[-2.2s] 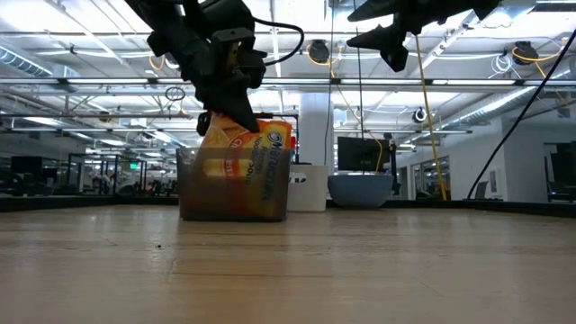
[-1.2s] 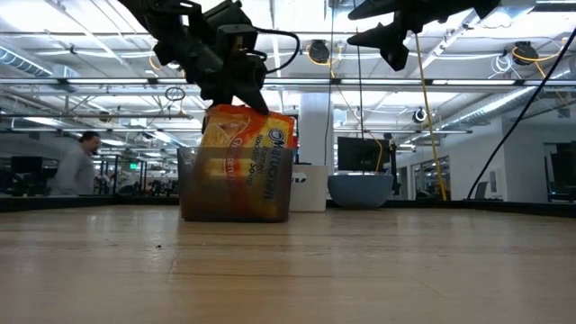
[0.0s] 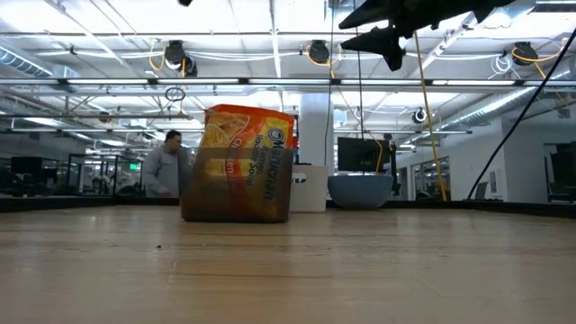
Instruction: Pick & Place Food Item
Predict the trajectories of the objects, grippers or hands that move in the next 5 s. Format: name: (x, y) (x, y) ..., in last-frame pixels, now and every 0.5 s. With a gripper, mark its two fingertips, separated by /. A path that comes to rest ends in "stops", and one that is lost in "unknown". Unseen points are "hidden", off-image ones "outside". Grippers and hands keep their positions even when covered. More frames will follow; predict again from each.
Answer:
robot's right gripper: (336, 28)/(338, 45) (334, 26)/(337, 44) (357, 2)/(353, 22) (514, 14)/(487, 35) outside outside outside outside outside outside outside

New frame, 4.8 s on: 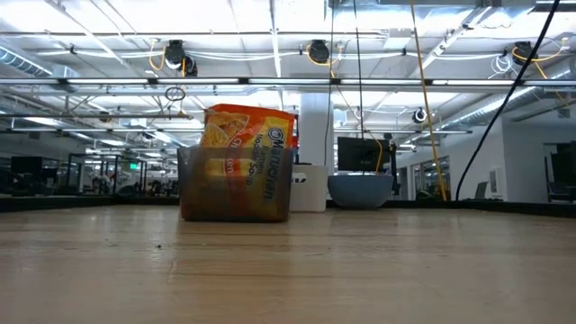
robot's right gripper: outside outside outside outside outside outside/(506, 14) outside outside outside outside outside

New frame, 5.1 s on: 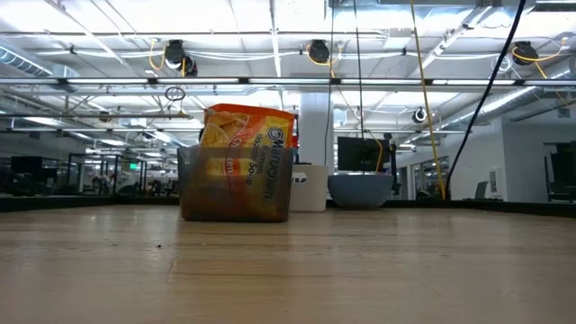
small spice jar: hidden hidden hidden hidden (560, 160) (435, 65) hidden hidden hidden hidden hidden
robot's right gripper: outside outside outside outside outside/(568, 222) (503, 109)/(426, 111) outside/(306, 5) outside/(293, 6) outside/(307, 7) outside outside

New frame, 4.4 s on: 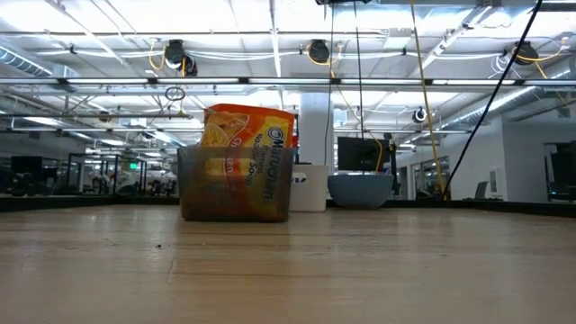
small spice jar: hidden hidden hidden hidden hidden hidden hidden (219, 22) (217, 58) (215, 93) hidden
robot's left gripper: outside outside outside outside outside outside outside (211, 25)/(224, 11) (202, 45)/(217, 36) (204, 88)/(219, 83) (208, 131)/(222, 129)
robot's right gripper: outside/(314, 2) outside outside outside outside outside outside/(343, 10) (357, 35)/(362, 45) (377, 6)/(379, 28) outside/(383, 12) (374, 6)/(378, 31)

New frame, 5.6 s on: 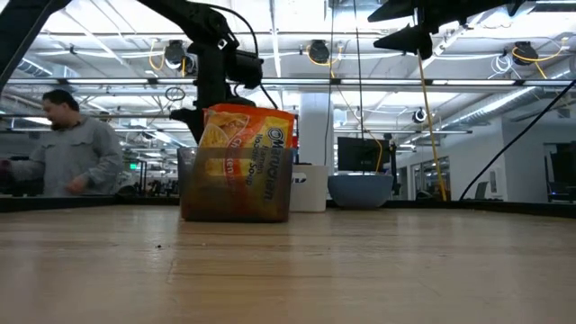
robot's left gripper: (203, 151)/(218, 150) (205, 168)/(220, 167) (201, 180)/(217, 178) (211, 185)/(227, 182) (210, 185)/(226, 183) (208, 189)/(224, 187) (206, 189)/(228, 187) (208, 181)/(230, 177) (211, 141)/(232, 133) (237, 58)/(242, 53) (230, 17)/(231, 15)
robot's right gripper: (365, 22)/(372, 45) (365, 22)/(372, 45) (364, 23)/(371, 46) (361, 28)/(368, 51) (355, 31)/(362, 54) (354, 30)/(362, 52) (354, 30)/(362, 53) (354, 30)/(362, 53) (354, 30)/(362, 52) (365, 17)/(371, 34) (410, 24)/(410, 24)

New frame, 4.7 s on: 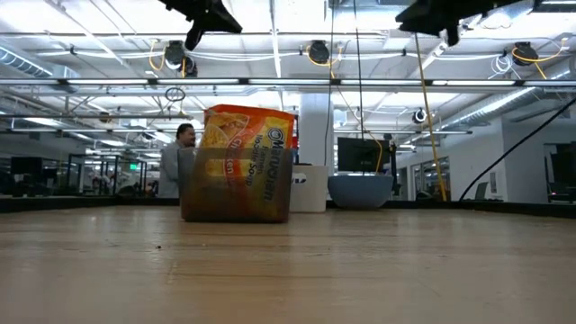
robot's left gripper: (242, 35)/(243, 32) (214, 20)/(214, 19) (183, 21)/(183, 19) (158, 31)/(158, 31) (147, 53)/(147, 52) (146, 80)/(146, 79) (130, 113)/(131, 112) (128, 111)/(129, 110) (134, 117)/(135, 117) (150, 104)/(150, 103) (153, 115)/(154, 115)
robot's right gripper: (387, 20)/(391, 29) (421, 36)/(421, 36) (450, 43)/(450, 43) (439, 69)/(439, 69) (434, 78)/(434, 78) (433, 81)/(433, 81) (433, 88)/(433, 88) (427, 100)/(427, 100) (418, 104)/(418, 104) (396, 92)/(396, 92) (392, 83)/(392, 83)

